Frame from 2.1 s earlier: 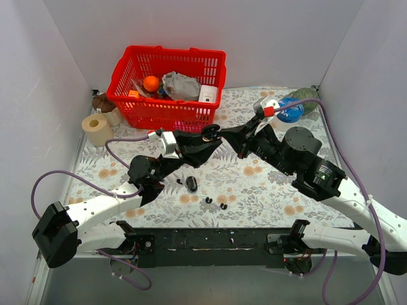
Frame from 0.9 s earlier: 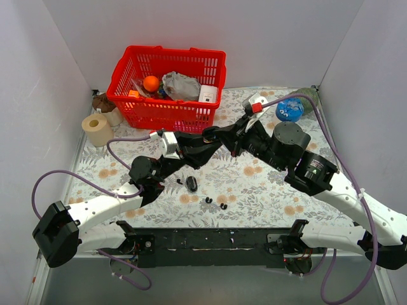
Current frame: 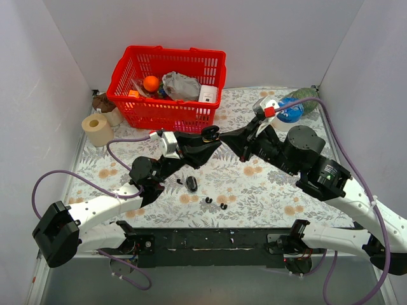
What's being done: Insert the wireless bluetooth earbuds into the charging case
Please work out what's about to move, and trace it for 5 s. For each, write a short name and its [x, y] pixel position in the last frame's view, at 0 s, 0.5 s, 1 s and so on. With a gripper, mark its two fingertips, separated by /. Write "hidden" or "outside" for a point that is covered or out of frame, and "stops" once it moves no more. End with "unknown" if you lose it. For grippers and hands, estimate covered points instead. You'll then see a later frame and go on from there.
robot's right gripper: [220, 135]/[220, 135] [216, 139]/[216, 139] [213, 138]/[213, 138] [211, 135]/[211, 135] [216, 132]/[216, 132] [214, 134]/[222, 128] [211, 136]/[218, 132] [213, 132]/[216, 130] stops

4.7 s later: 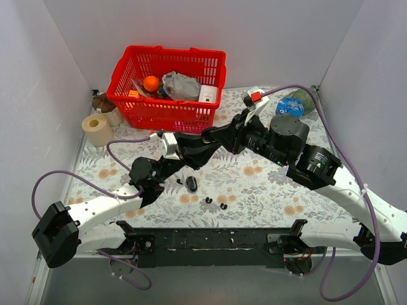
black charging case with gold rim: [211, 135] [212, 136] [212, 138] [214, 137] [218, 129] [215, 127] hidden hidden hidden hidden hidden
robot's left gripper: [217, 136]/[220, 142] [217, 137]/[221, 144] [218, 139]/[222, 146] [219, 140]/[223, 146] [225, 130]/[228, 136] [225, 122]/[229, 129] [221, 126]/[225, 133] [221, 127]/[225, 134] [222, 128]/[225, 135] [222, 130]/[225, 137] [221, 131]/[224, 138]
robot's right gripper: [212, 132]/[214, 130] [213, 130]/[215, 129] [208, 134]/[210, 133] [213, 132]/[214, 131] [214, 115]/[216, 113] [213, 111]/[215, 108] [211, 122]/[213, 119] [210, 127]/[212, 124] [210, 127]/[212, 125] [209, 128]/[211, 125] [209, 130]/[211, 128]

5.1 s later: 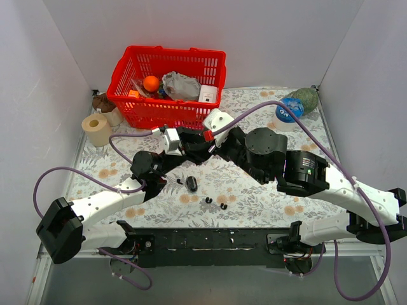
robot's right gripper: [209, 130]/[211, 128] [207, 133]/[214, 125] [204, 130]/[208, 125] [201, 131]/[204, 126] [194, 137]/[204, 124] [222, 114]/[239, 100] [196, 139]/[219, 120] [193, 135]/[218, 119] [199, 132]/[224, 118] [208, 134]/[233, 119] [211, 133]/[236, 119]

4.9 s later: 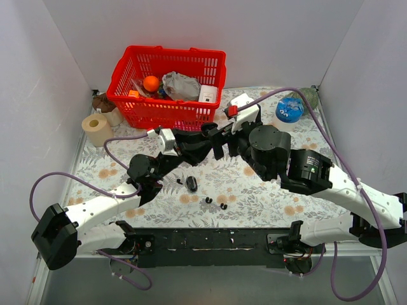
black charging case with gold rim: [209, 130] [204, 128] [204, 130] [203, 131] [203, 131] [186, 140] [164, 154] [179, 157] [185, 157] [184, 160] [177, 157]
robot's left gripper: [214, 132]/[218, 138] [209, 129]/[213, 136] [209, 130]/[213, 137] [210, 131]/[214, 138] [209, 132]/[213, 139] [201, 136]/[205, 143] [172, 153]/[176, 161] [185, 157]/[189, 164] [190, 157]/[194, 164] [189, 157]/[193, 164] [183, 153]/[187, 160]
robot's right gripper: [210, 134]/[235, 119] [220, 131]/[244, 116] [208, 130]/[208, 130] [203, 135]/[203, 135] [206, 132]/[206, 132] [225, 130]/[235, 123] [203, 160]/[212, 153] [196, 138]/[203, 133] [190, 144]/[195, 138] [190, 142]/[202, 133] [193, 152]/[203, 141]

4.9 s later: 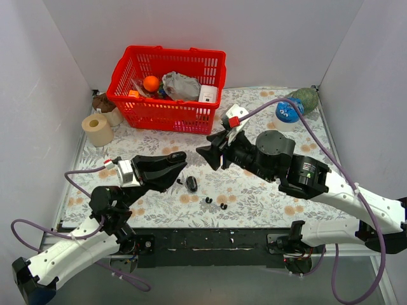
black charging case with gold rim: [177, 158] [179, 155] [180, 154] [180, 154] [178, 156] [170, 161] [151, 166] [144, 169] stops
robot's left gripper: [182, 154]/[186, 161] [185, 152]/[189, 159] [185, 152]/[189, 159] [185, 152]/[189, 159] [188, 156]/[192, 163] [181, 160]/[184, 168] [158, 164]/[162, 172] [152, 167]/[155, 175] stops
robot's right gripper: [196, 148]/[206, 138] [188, 155]/[197, 144] [188, 154]/[197, 143] [188, 154]/[197, 143] [187, 150]/[196, 138] [212, 129]/[227, 119] [193, 165]/[198, 161] [169, 173]/[176, 165] [176, 182]/[182, 173] [175, 184]/[180, 177] [178, 181]/[178, 180]

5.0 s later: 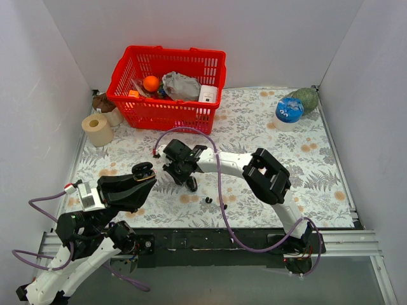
black charging case with gold rim: [144, 172] [146, 168] [166, 148] [181, 134] [186, 139] [193, 139] [195, 140] [197, 137] stops
black stemmed earbud: [179, 182] hidden [209, 136] [212, 134] [212, 139] [204, 140] [199, 139] [198, 138] [200, 136] [201, 135] [203, 135]
robot's left gripper: [152, 170]/[155, 177] [154, 166]/[157, 174] [175, 147]/[179, 154] [189, 134]/[193, 142] [197, 140]/[198, 148] [201, 141]/[202, 149] [204, 142]/[205, 150] [206, 139]/[207, 147] [206, 137]/[207, 145] stops
robot's right gripper: [177, 182]/[178, 180] [186, 145]/[186, 145] [211, 129]/[211, 129] [215, 127]/[215, 127] [215, 132]/[215, 132] [207, 135]/[207, 135] [205, 133]/[205, 133] [204, 131]/[204, 131] [208, 129]/[208, 129] [208, 130]/[208, 130] [207, 134]/[214, 122]

